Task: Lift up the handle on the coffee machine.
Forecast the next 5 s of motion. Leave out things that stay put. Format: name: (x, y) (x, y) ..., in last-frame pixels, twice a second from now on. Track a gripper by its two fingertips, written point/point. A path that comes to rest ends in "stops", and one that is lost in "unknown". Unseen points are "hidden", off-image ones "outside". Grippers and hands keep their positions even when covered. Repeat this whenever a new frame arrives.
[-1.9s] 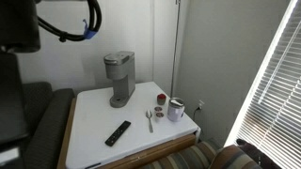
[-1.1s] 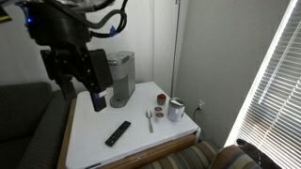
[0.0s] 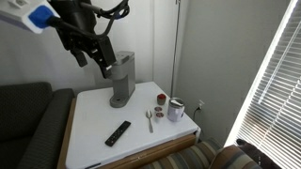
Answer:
gripper: (107, 76)/(85, 66) (105, 69)/(83, 61) (112, 66)/(94, 56) (112, 66)/(95, 57) (103, 69)/(92, 63) (106, 68)/(104, 67) (108, 70)/(108, 69) (111, 66)/(111, 66) stops

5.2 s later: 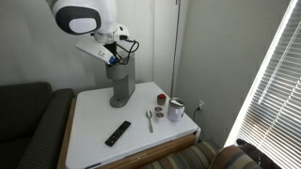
gray coffee machine handle: (116, 60) (117, 59) (117, 56) (117, 54) (117, 54) (117, 53) (117, 52) (117, 52) (117, 51) stops
gripper: (110, 66)/(110, 66) (111, 61)/(111, 61) (111, 59)/(111, 59) (111, 56)/(111, 55) (111, 54)/(111, 54) (111, 54)/(111, 54) (111, 53)/(111, 53) (111, 53)/(111, 53) (111, 51)/(111, 51) (112, 47)/(112, 47) (112, 46)/(112, 46)

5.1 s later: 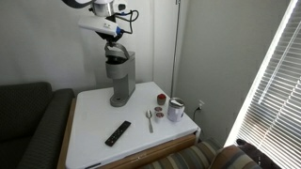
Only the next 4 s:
gripper: (112, 46)/(112, 45) (113, 44)/(113, 44) (114, 41)/(114, 41) (114, 36)/(114, 36) (115, 34)/(115, 34) (116, 33)/(116, 33) (118, 31)/(113, 31) (119, 23)/(104, 22) (117, 24)/(99, 22)

